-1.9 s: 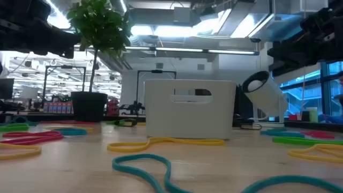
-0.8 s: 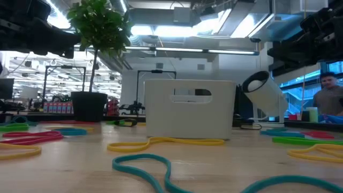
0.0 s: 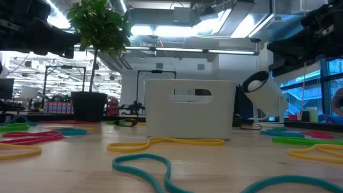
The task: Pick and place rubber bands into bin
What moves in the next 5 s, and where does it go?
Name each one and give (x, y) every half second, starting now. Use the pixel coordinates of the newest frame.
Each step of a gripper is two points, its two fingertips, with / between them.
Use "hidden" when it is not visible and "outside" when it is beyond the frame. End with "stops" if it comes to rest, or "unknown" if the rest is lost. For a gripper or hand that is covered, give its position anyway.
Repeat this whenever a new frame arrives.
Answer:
black rubber band: (250, 127) (250, 127) (250, 127) (250, 127) (250, 127) (250, 127) (252, 112) (217, 38) (175, 49) hidden hidden
robot's right gripper: (268, 46)/(267, 47) (268, 32)/(268, 33) (250, 21)/(250, 21) (232, 69)/(234, 70) (240, 112)/(246, 113) (250, 134)/(254, 133) (252, 107)/(252, 107) (213, 38)/(213, 38) (175, 55)/(175, 55) (178, 117)/(179, 117) (177, 117)/(184, 116)

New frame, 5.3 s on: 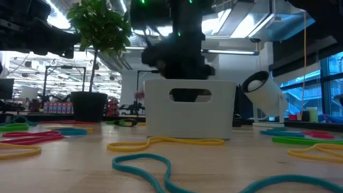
red rubber band: (69, 122) (69, 122) (69, 122) (69, 122) (69, 122) (69, 122) (69, 122) (72, 110) (87, 82) (152, 50) (194, 86)
robot's left gripper: (80, 40)/(79, 40) (80, 39)/(80, 39) (83, 40)/(83, 40) (105, 52)/(105, 52) (74, 98)/(78, 98) (71, 117)/(77, 120) (70, 128)/(73, 129) (70, 114)/(71, 114) (88, 71)/(88, 70) (165, 35)/(165, 35) (192, 86)/(192, 86)
robot's right gripper: (178, 107)/(186, 107) (187, 33)/(189, 34) (242, 15)/(242, 15) (261, 49)/(261, 49) (263, 55)/(263, 55) (258, 53)/(258, 54) (254, 56)/(254, 56) (253, 57)/(253, 57) (254, 58)/(254, 58) (257, 61)/(257, 61) (261, 63)/(261, 64)

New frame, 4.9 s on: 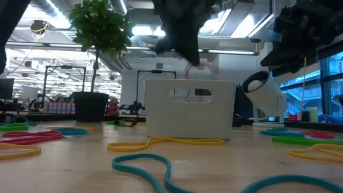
blue rubber band: (282, 134) (282, 134) (282, 134) (282, 134) (282, 134) (282, 134) (279, 116) (275, 94) (200, 63) hidden hidden
robot's left gripper: (196, 71)/(196, 71) (182, 123)/(183, 123) (177, 104)/(184, 103) (166, 51)/(166, 50) (126, 60)/(126, 60) (100, 62)/(100, 62) (93, 61)/(93, 61) stops
robot's right gripper: (261, 64)/(261, 64) (263, 63)/(263, 64) (265, 66)/(265, 67) (263, 64)/(263, 64) (257, 76)/(257, 76) (281, 125)/(284, 124) (287, 140)/(289, 139) (277, 81)/(277, 81) (200, 60)/(200, 60) (189, 112)/(190, 112) (191, 111)/(199, 111)

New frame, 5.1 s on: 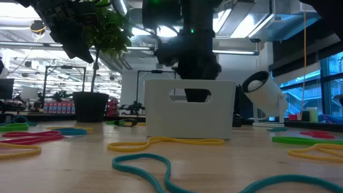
green rubber band: (13, 128) (13, 128) (13, 128) (13, 128) (13, 128) (13, 128) (13, 128) (13, 128) (45, 108) (98, 74) (150, 41)
robot's left gripper: (92, 63)/(92, 63) (96, 61)/(96, 61) (94, 69)/(92, 63) (46, 99)/(41, 97) (18, 131)/(12, 134) (46, 108)/(46, 108) (65, 80)/(64, 80) (22, 118)/(20, 121) (19, 130)/(12, 132) (65, 94)/(65, 94) (159, 40)/(159, 40)
robot's right gripper: (191, 105)/(199, 105) (203, 48)/(204, 49) (275, 62)/(276, 63) (297, 86)/(297, 87) (298, 87)/(298, 87) (298, 65)/(298, 65) (298, 60)/(297, 60) (298, 60)/(297, 61) (297, 59)/(297, 60) (297, 59)/(297, 60) (295, 56)/(294, 57)

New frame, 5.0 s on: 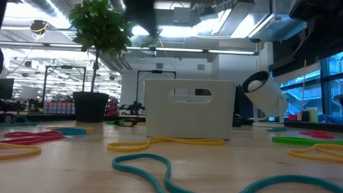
green rubber band: (150, 41) (183, 98) hidden hidden hidden hidden hidden hidden hidden hidden hidden
teal rubber band: (277, 130) (277, 130) (277, 130) (277, 130) (277, 130) (277, 130) (277, 130) (269, 112) (259, 90) hidden hidden
robot's left gripper: (159, 40)/(159, 40) (183, 101)/(183, 101) (181, 118)/(184, 118) (167, 74)/(169, 73) (123, 70)/(123, 70) (92, 75)/(92, 75) (83, 74)/(83, 74) (84, 71)/(84, 71) (85, 71)/(84, 70) (90, 67)/(90, 67) (90, 67)/(90, 67)
robot's right gripper: (295, 56)/(294, 57) (292, 55)/(291, 55) (291, 55)/(291, 56) (289, 51)/(288, 52) (246, 60)/(246, 60) (267, 103)/(273, 103) (280, 131)/(291, 132) (288, 131)/(288, 131) (257, 81)/(257, 81) (200, 57)/(200, 57) (196, 97)/(197, 97)

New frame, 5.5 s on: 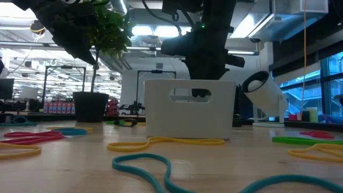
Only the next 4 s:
yellow rubber band: (70, 129) (70, 129) (70, 129) (70, 129) (70, 128) (70, 127) (74, 121) (114, 84) (152, 52)
robot's left gripper: (94, 64)/(94, 64) (96, 65)/(95, 64) (99, 67)/(99, 65) (96, 101)/(98, 100) (74, 130)/(77, 131) (71, 130)/(71, 130) (77, 112)/(77, 112) (122, 57)/(122, 57) (175, 16)/(175, 16)
robot's right gripper: (194, 97)/(201, 97) (190, 69)/(196, 71) (243, 64)/(243, 64) (280, 82)/(280, 83) (286, 81)/(286, 82) stops

